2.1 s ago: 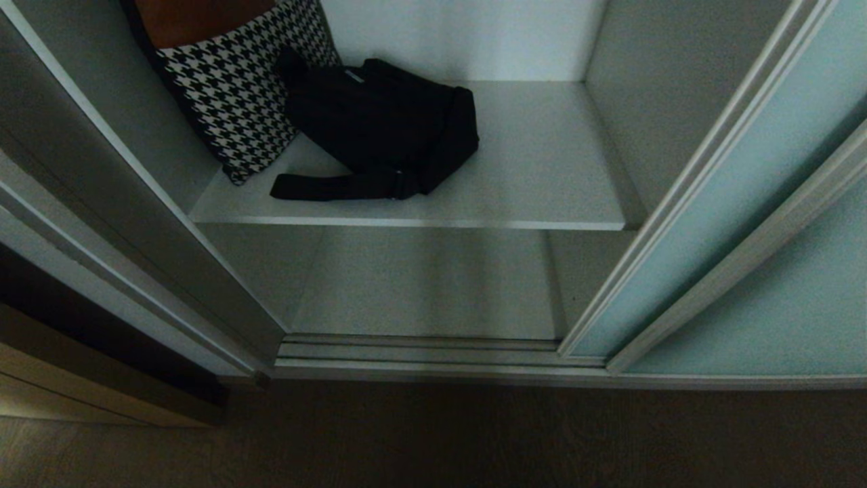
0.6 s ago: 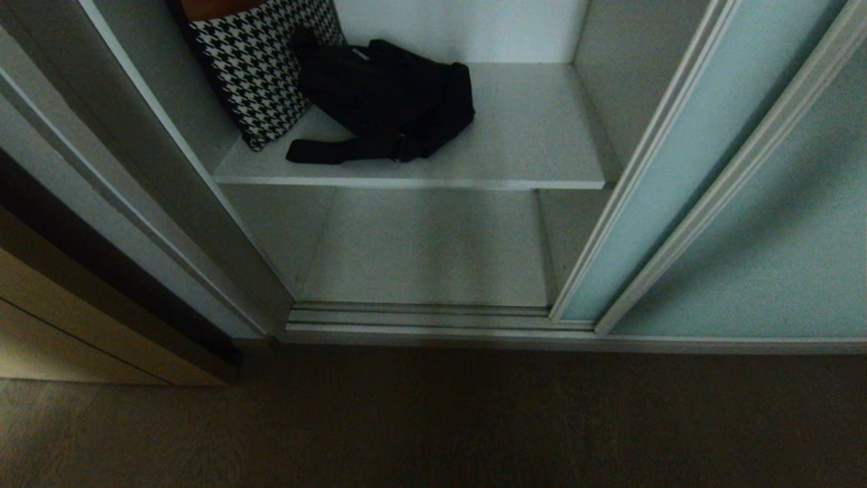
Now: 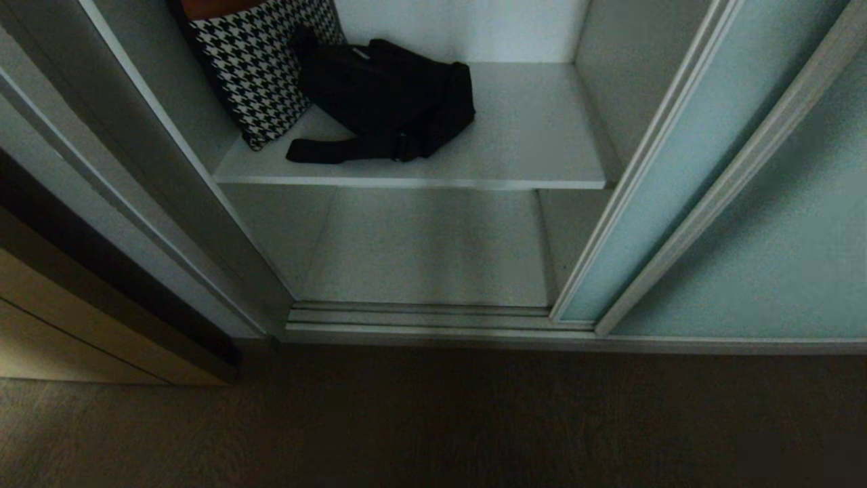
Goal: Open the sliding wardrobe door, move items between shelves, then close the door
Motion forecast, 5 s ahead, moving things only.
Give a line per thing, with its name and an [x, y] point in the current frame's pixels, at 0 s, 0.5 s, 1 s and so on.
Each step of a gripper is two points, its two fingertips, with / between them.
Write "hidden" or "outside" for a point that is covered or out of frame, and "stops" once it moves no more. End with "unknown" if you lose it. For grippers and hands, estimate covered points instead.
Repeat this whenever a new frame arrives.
right gripper: outside outside outside [850, 136]/[852, 141] [826, 142]/[829, 148] [801, 151]/[805, 157] [785, 152]/[789, 158] [786, 154]/[790, 160] [786, 156]/[790, 161] [770, 158]/[774, 163] [749, 160]/[753, 165]

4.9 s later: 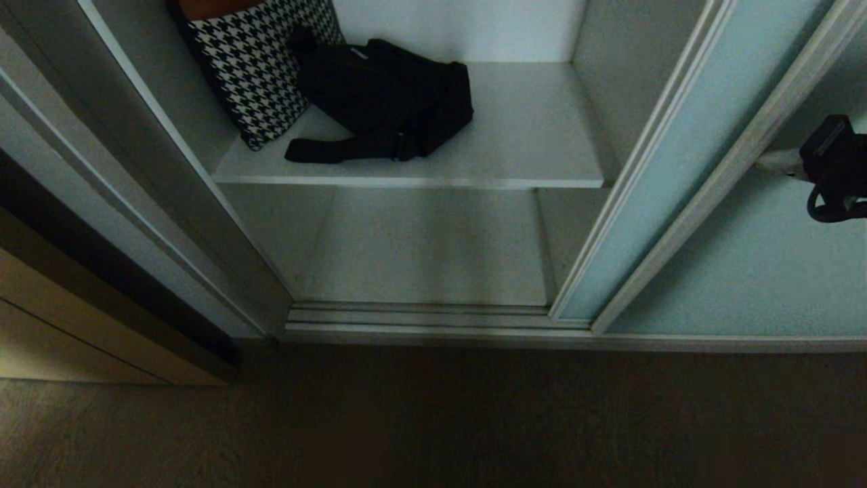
pale blue sliding wardrobe door: [769, 217] [752, 199] [722, 183] [688, 171] [664, 166] [650, 164] [641, 162] stops
right gripper: [756, 160]/[760, 165] [698, 158]/[702, 163] [608, 165]/[612, 172] [682, 157]/[685, 165] [748, 144]/[750, 152] outside outside outside outside outside outside

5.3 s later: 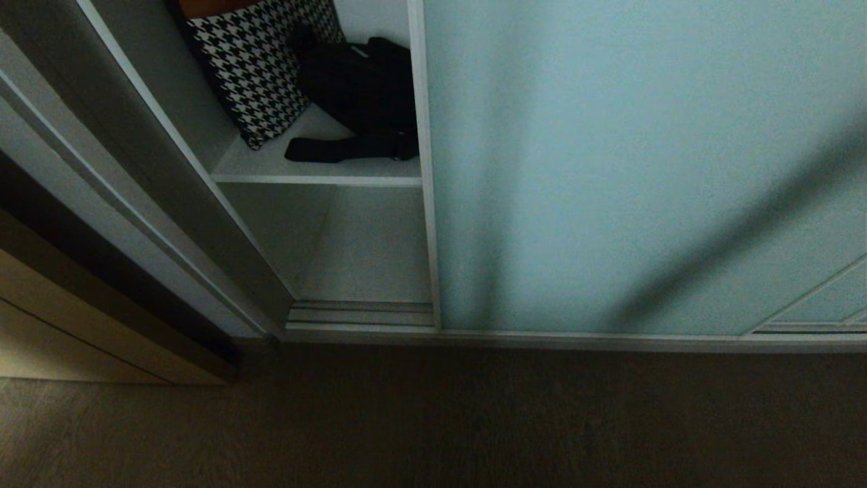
pale blue sliding wardrobe door: [638, 161] [638, 161] [638, 161] [638, 161] [638, 161] [638, 161] [638, 161] [637, 161] [637, 161] [627, 159] [614, 157]

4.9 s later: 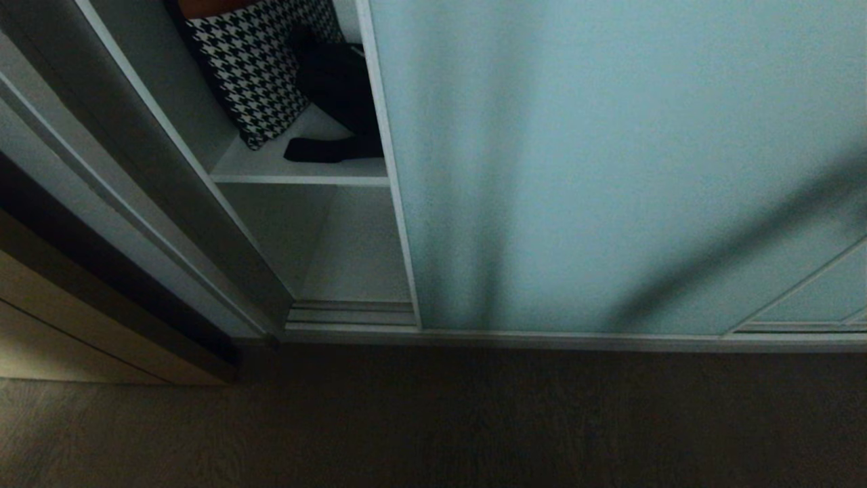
pale blue sliding wardrobe door: [618, 157] [590, 153] [550, 146] [520, 143] [493, 140] [476, 138] [466, 138] [456, 138] stops

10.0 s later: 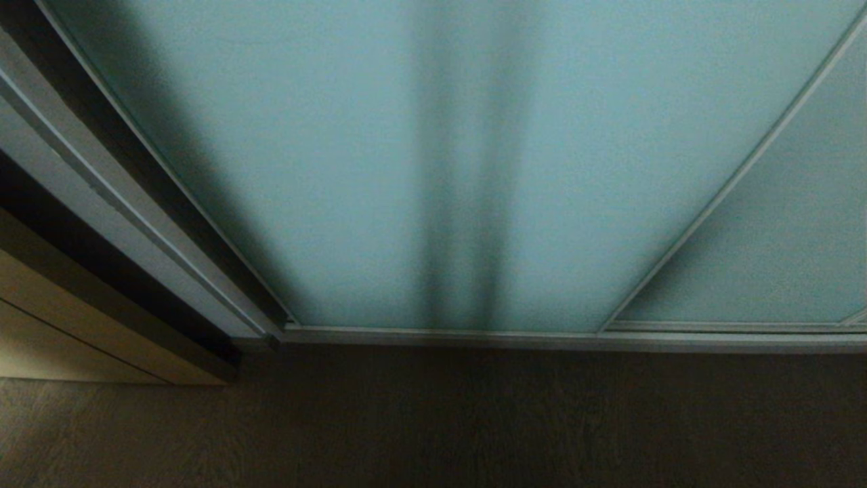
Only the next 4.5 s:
pale blue sliding wardrobe door: [454, 138] [454, 138] [459, 138] [473, 139] [486, 139] [505, 141] [530, 144] [564, 149] [604, 155] [636, 161]
left gripper: outside outside outside outside outside outside outside outside [331, 0]/[331, 7] [410, 1]/[411, 9]

